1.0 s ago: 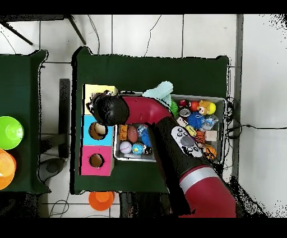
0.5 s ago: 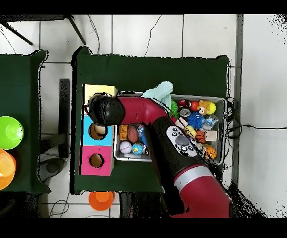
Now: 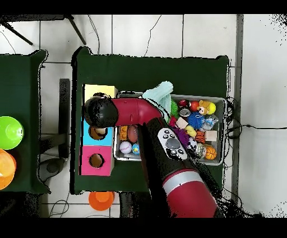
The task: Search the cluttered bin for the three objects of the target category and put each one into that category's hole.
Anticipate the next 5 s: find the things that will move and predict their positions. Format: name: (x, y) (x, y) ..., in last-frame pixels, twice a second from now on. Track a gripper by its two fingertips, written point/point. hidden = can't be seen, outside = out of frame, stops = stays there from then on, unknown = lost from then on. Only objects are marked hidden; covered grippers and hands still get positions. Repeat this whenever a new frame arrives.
gripper: (97, 102)/(97, 102) (99, 101)/(99, 101) (104, 100)/(104, 100) (100, 102)/(105, 98) (99, 102)/(105, 98) (99, 102)/(105, 98) (99, 102)/(105, 98) (102, 100)/(102, 100) (102, 100)/(102, 100) (102, 99)/(102, 99) (104, 92)/(104, 92)

